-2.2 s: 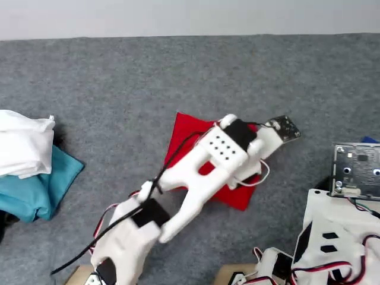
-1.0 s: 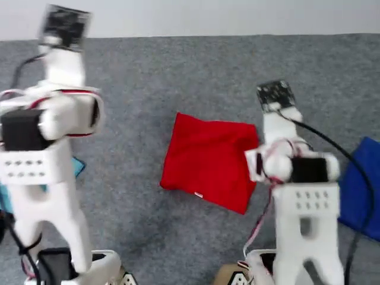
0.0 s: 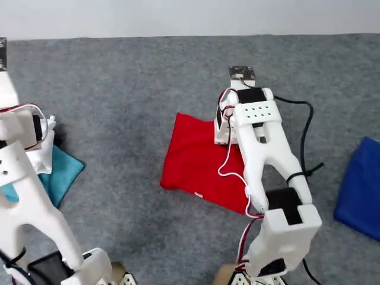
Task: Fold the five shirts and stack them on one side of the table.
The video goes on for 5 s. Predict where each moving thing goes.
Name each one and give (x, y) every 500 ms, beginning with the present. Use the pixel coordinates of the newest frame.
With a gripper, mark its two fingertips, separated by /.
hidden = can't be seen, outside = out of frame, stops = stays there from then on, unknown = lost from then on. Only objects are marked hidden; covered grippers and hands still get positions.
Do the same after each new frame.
right gripper: (227, 138)/(241, 137) (239, 134)/(247, 134) (243, 126)/(251, 126) (252, 121)/(259, 119) (259, 123)/(267, 122) (248, 143)/(258, 142) (244, 158)/(254, 157) (245, 169)/(254, 168) (246, 180)/(254, 179) (247, 184)/(255, 182) (249, 184)/(258, 182)

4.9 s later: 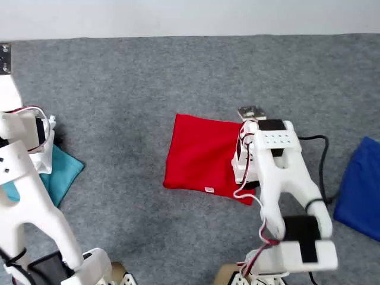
right gripper: (248, 187)/(256, 185) (248, 176)/(256, 174) (245, 191)/(254, 189) (250, 193)/(258, 192) (254, 196)/(262, 195) (255, 196)/(263, 195) (255, 167)/(263, 165) (253, 156)/(261, 154) (263, 140)/(271, 138) (256, 140)/(264, 138) (250, 132)/(258, 130)

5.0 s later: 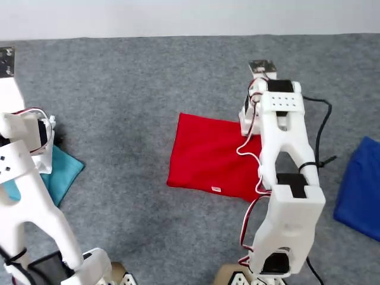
folded red shirt: (220, 156) (218, 156) (216, 156) (216, 155) (216, 155) (216, 155) (216, 155) (216, 155) (212, 156) (216, 157) (255, 150)
right gripper: (252, 132)/(261, 130) (220, 137)/(227, 134) (203, 137)/(210, 134) (219, 129)/(227, 126) (240, 126)/(248, 123) (240, 135)/(258, 131) (231, 147)/(255, 143) (221, 155)/(249, 149) (218, 160)/(239, 155) (227, 162)/(238, 158) (270, 146)/(277, 139)

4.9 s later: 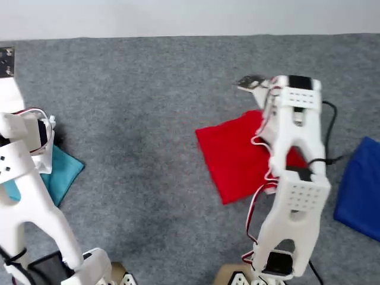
folded red shirt: (252, 152) (270, 139) (270, 139) (270, 139) (270, 139) (269, 140) (268, 141) (289, 146) (330, 150) (368, 166) (379, 182)
right gripper: (267, 148)/(274, 141) (286, 132)/(293, 123) (281, 119)/(300, 114) (276, 125)/(305, 145) (264, 142)/(300, 167) (262, 147)/(292, 167) (265, 149)/(283, 162) (289, 153)/(302, 159) (332, 157)/(342, 159) outside outside

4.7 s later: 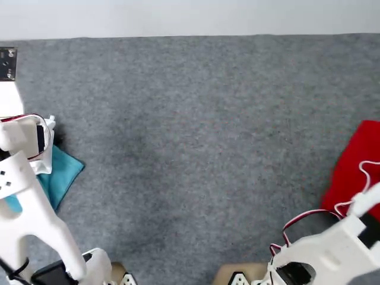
folded red shirt: (378, 175) (379, 186) (379, 197) stops
right gripper: outside outside outside outside (365, 166)/(379, 172) (374, 154)/(379, 163) (362, 154)/(378, 160) (370, 155)/(378, 163) (349, 176)/(365, 183) (334, 194)/(351, 202) (324, 194)/(341, 202)

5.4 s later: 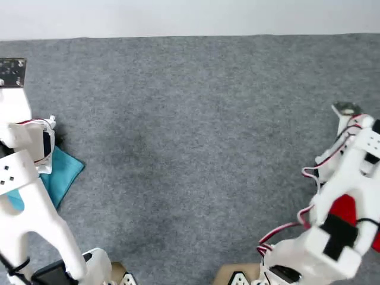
white shirt: (19, 143) (19, 143) (19, 142) (18, 139) (43, 105) (145, 75) (164, 105) (139, 128) (134, 131) stops
left gripper: (42, 156)/(31, 155) (40, 155)/(24, 150) (39, 150)/(14, 138) (29, 135)/(17, 129) (37, 104)/(29, 100) (113, 81)/(103, 74) (136, 94)/(127, 88) (96, 130)/(87, 125) (82, 107)/(65, 105) (50, 110)/(28, 110) (36, 115)/(12, 116)
right gripper: (319, 183)/(335, 190) (310, 182)/(324, 188) (306, 186)/(319, 191) (305, 189)/(319, 193) (305, 190)/(318, 194) (306, 190)/(319, 194) (312, 194)/(325, 197) (309, 193)/(322, 197) (304, 192)/(318, 194) (254, 175)/(265, 169) (206, 156)/(215, 145)

